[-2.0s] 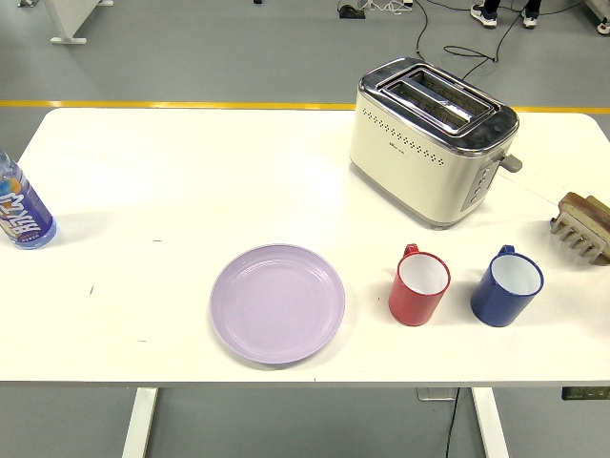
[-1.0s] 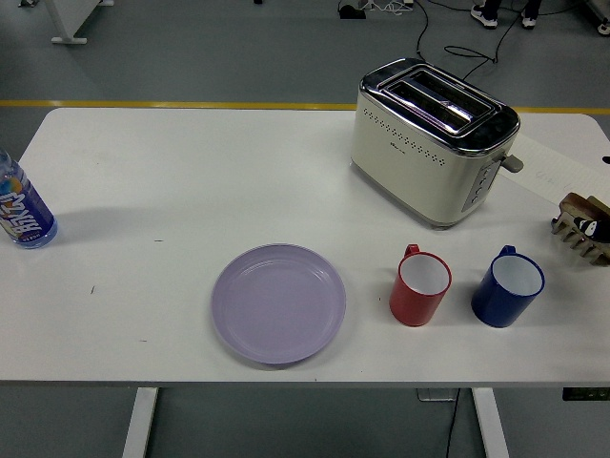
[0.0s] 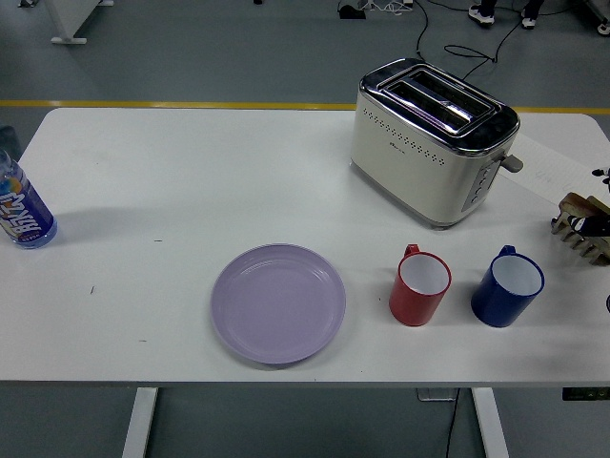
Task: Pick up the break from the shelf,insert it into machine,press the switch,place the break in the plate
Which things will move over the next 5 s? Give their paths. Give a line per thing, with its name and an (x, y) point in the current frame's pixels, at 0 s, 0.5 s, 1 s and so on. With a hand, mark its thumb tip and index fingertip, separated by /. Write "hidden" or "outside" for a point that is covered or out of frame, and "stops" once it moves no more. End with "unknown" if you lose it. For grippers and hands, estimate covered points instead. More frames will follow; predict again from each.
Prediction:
slice of bread: (593, 226) (596, 223) (600, 219) (602, 216) (607, 187) (606, 108) (560, 60) (501, 37) (456, 39) (442, 49) (442, 61)
right robot hand: (570, 219)/(594, 173) (582, 214)/(595, 180) (590, 207)/(599, 182) (593, 200)/(603, 177) (608, 173)/(608, 157) outside (547, 13)/(559, 3) (495, 3)/(507, 1) (449, 3)/(462, 0) (434, 15)/(447, 5) (437, 30)/(448, 15)

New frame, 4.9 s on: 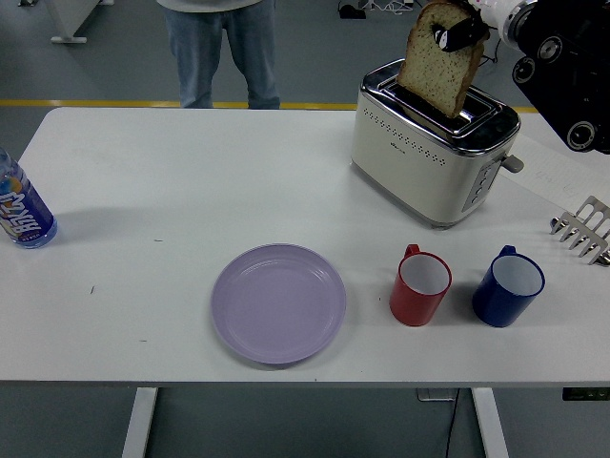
slice of bread: (441, 59) (447, 69) (447, 77) (442, 86) (428, 108) stops
right robot hand: (436, 28)/(448, 13) (441, 39)/(448, 21) (438, 50)/(444, 31) (434, 56)/(440, 27) (442, 43)/(446, 2) (498, 25)/(503, 10) (540, 71)/(540, 59) (551, 121)/(547, 111) (521, 160)/(518, 155) (511, 167)/(507, 164) (514, 170)/(511, 169)

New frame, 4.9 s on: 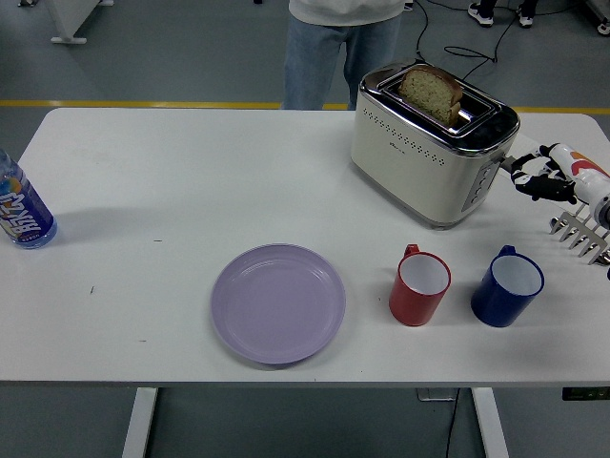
right robot hand: (515, 170)/(512, 168) (512, 173)/(509, 171) (507, 193)/(505, 190) (511, 200)/(509, 197) (543, 166)/(543, 163) (555, 99)/(563, 86) (497, 60)/(513, 30) (438, 62)/(455, 29) (415, 68)/(431, 38) (402, 81)/(416, 49) (404, 90)/(417, 58)

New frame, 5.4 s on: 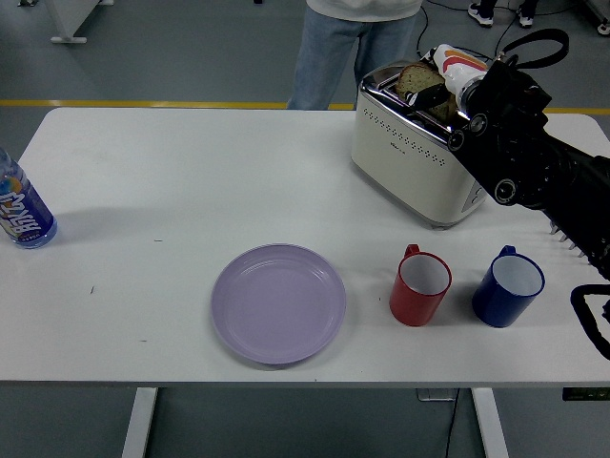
slice of bread: (425, 104) (426, 105) (429, 98) (447, 60) (460, 20) (419, 41) (321, 178) (284, 243) (274, 281) (273, 293) (273, 296)
right robot hand: (409, 95)/(419, 65) (417, 91)/(424, 67) (427, 79)/(431, 59) (445, 40)/(452, 29) (459, 0)/(470, 0) (428, 0)/(439, 0) (323, 140)/(330, 114) (284, 207)/(293, 180) (276, 247)/(285, 225) (276, 259)/(285, 237) (275, 262)/(284, 240)

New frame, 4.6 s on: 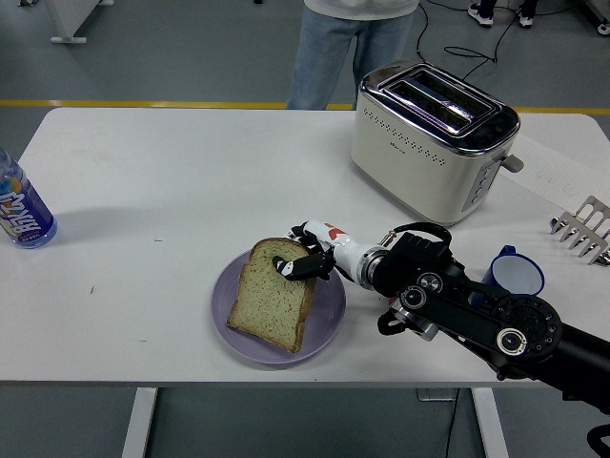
slice of bread: (273, 295) (273, 296) (269, 296) (264, 291) (262, 288) (263, 291) (267, 296) stops
purple plate: (278, 303) (275, 306) (271, 308) (267, 309) stops
right robot hand: (276, 260)/(285, 239) (275, 263)/(283, 240) (268, 263)/(278, 238) (263, 259)/(273, 234) (260, 251)/(265, 230) (259, 240)/(260, 219) (258, 210)/(258, 186) (298, 87)/(285, 67) (467, 19)/(417, 8) (554, 49)/(504, 28) (598, 94)/(559, 65)
human hand on the left: outside outside outside outside outside outside outside (228, 2)/(235, 8) (158, 7)/(166, 16) outside outside

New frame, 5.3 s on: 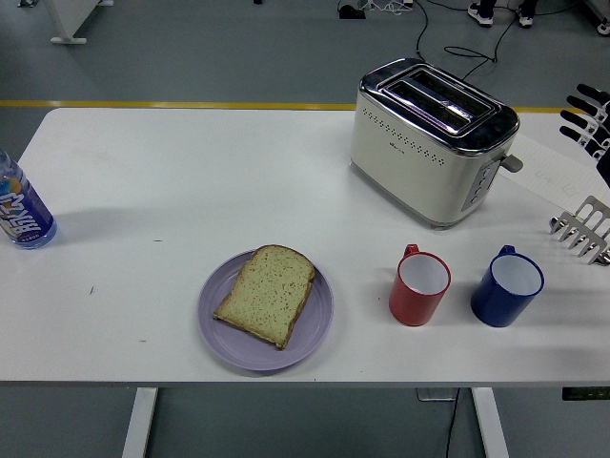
right robot hand: (608, 114)/(579, 88) (608, 109)/(590, 82) (608, 106)/(596, 79) (608, 109)/(598, 82) (608, 114)/(598, 87) (608, 117)/(600, 91) (608, 113)/(605, 86) (608, 111)/(608, 85) (608, 109)/(608, 82) (608, 106)/(608, 79) (608, 103)/(608, 76)

